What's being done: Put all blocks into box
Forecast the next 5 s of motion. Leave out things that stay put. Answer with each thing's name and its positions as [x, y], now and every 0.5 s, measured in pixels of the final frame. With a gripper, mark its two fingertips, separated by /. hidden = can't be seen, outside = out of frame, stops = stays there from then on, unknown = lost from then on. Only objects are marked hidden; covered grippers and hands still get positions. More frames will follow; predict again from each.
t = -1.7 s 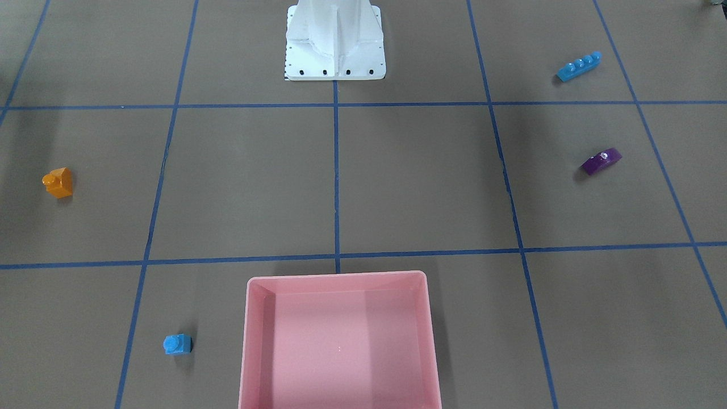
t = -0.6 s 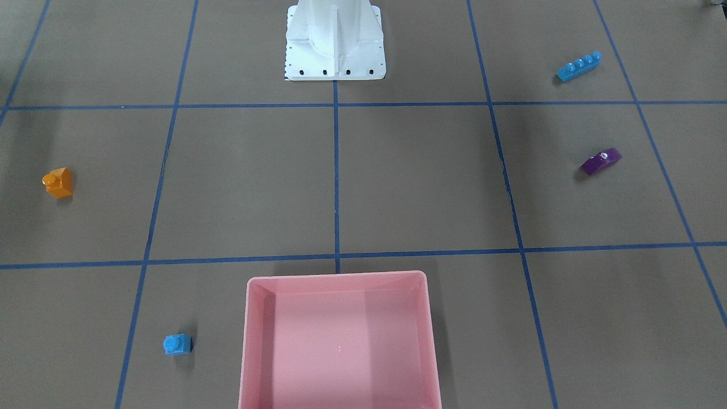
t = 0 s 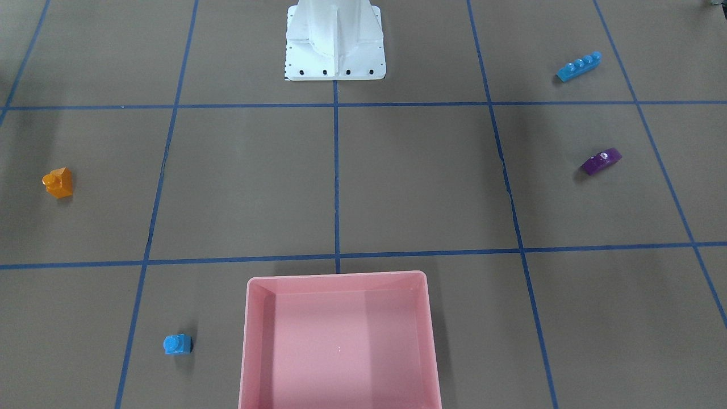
purple block: [601, 161] [601, 161] [601, 161] [601, 161] [601, 161] [600, 161] [600, 160] [559, 185] [514, 212] [461, 239] [397, 266]
robot's left gripper: outside outside outside/[706, 148] [682, 168]/[643, 151] [630, 174]/[597, 151] [617, 173]/[588, 149] [606, 171]/[587, 155] [577, 181]/[565, 172] [529, 210]/[513, 202] [458, 247]/[439, 242] [409, 272]/[390, 268]
robot's right gripper: outside outside outside outside outside outside outside [11, 154]/outside [43, 169]/[2, 184] [66, 177]/[25, 190] [77, 179]/[37, 191]

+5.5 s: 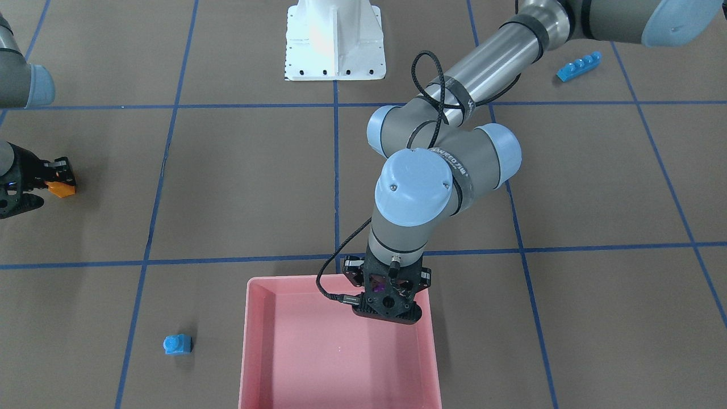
purple block: [381, 289] [382, 307] [384, 325] [385, 343] stops
orange block: [60, 184] [117, 231] [174, 277] [231, 324] [296, 330] [344, 333] [348, 334] [352, 335] stops
robot's left gripper: [390, 296]/[372, 293] [401, 309]/[359, 301] [419, 306]/[367, 296] [502, 261]/[456, 251] [577, 183]/[536, 170] [630, 124]/[592, 110] [638, 96]/[604, 79] [612, 89]/[584, 69] [586, 79]/[562, 60] [582, 75]/[561, 59] [581, 74]/[565, 62]
robot's right gripper: [75, 182]/[57, 187] [85, 190]/[70, 195] [153, 246]/[136, 249] [249, 321]/[230, 319] [328, 336]/[310, 330] [360, 329]/[316, 318] [333, 326]/[282, 315] [255, 308]/[206, 304] [201, 297]/[154, 294] [100, 238]/[56, 238] [26, 179]/outside

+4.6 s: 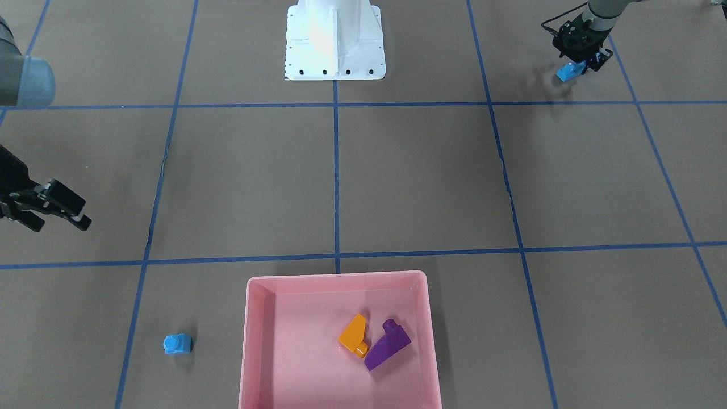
long blue block: [578, 66] [577, 66] [576, 66] [568, 75] [553, 92] [528, 119] [477, 172] [427, 224] [409, 266] [400, 306] [396, 339]
robot's left gripper: [582, 75]/[561, 59] [581, 74]/[565, 62] [582, 74]/[569, 64] [579, 73]/[570, 66] [561, 82]/[551, 75] [533, 123]/[521, 117] [495, 164]/[479, 159] [436, 221]/[418, 218] [411, 271]/[391, 270] [406, 301]/[386, 300] [406, 334]/[387, 334]
robot's right gripper: [85, 225]/[41, 226] [18, 173]/outside outside outside outside outside outside outside outside outside outside

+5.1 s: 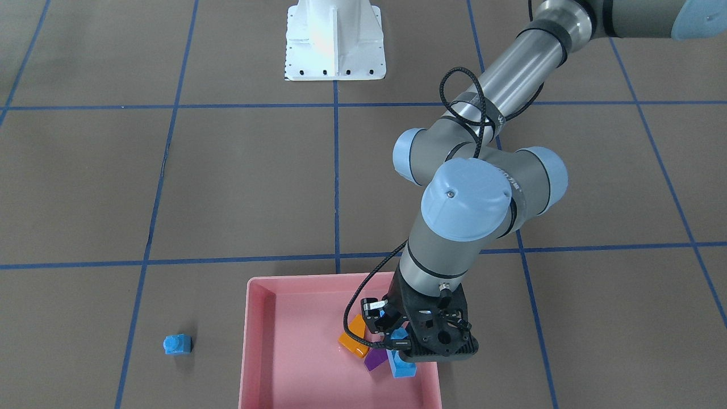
orange block: [354, 336] [354, 336] [354, 336] [356, 336] [362, 332] [369, 329] stops
long blue block: [396, 347] [359, 318] [354, 307] [354, 301] stops
green block: hidden [0, 176] [107, 247] [211, 310] [259, 317] [308, 325] [321, 327] stops
small blue block: [177, 344] [177, 344] [177, 344] [177, 344] hidden hidden hidden [177, 344] [177, 344] [184, 352] [191, 359]
robot's left gripper: [406, 337]/[386, 338] [416, 333]/[364, 333] [446, 317]/[393, 314] [554, 260]/[506, 252] [614, 220]/[567, 210] [626, 203]/[581, 194] [654, 174]/[605, 167] [663, 155]/[614, 149] [664, 150]/[615, 143] [676, 137]/[628, 129] [715, 112]/[669, 102]
robot's right gripper: outside outside [71, 281]/[54, 280] [237, 339]/[217, 335] [331, 350]/[306, 345] [278, 372]/[224, 365] [211, 362]/[161, 359] [202, 344]/[155, 345] [197, 339]/[165, 340] [181, 348]/[164, 348] [180, 359]/[161, 359]

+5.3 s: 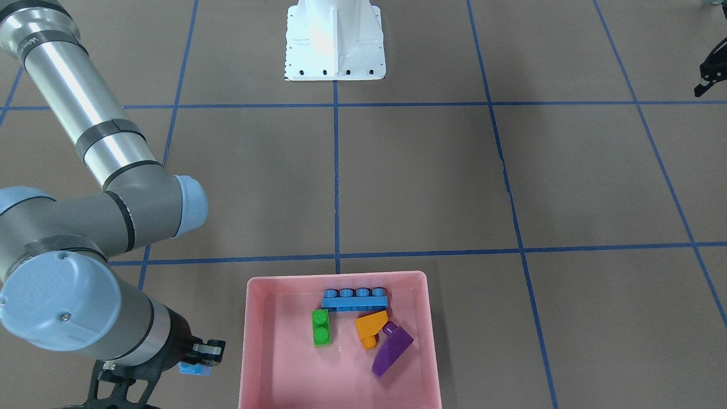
small blue block: [194, 364] [229, 355] [263, 346] [281, 342] stops
robot's left gripper: outside/[697, 95] outside/[725, 93] outside outside outside outside outside outside outside outside outside
robot's right gripper: [212, 358]/[192, 356] [289, 334]/[271, 331] [303, 331]/[268, 325] [195, 302]/[144, 296] [25, 247]/outside outside outside outside outside outside outside

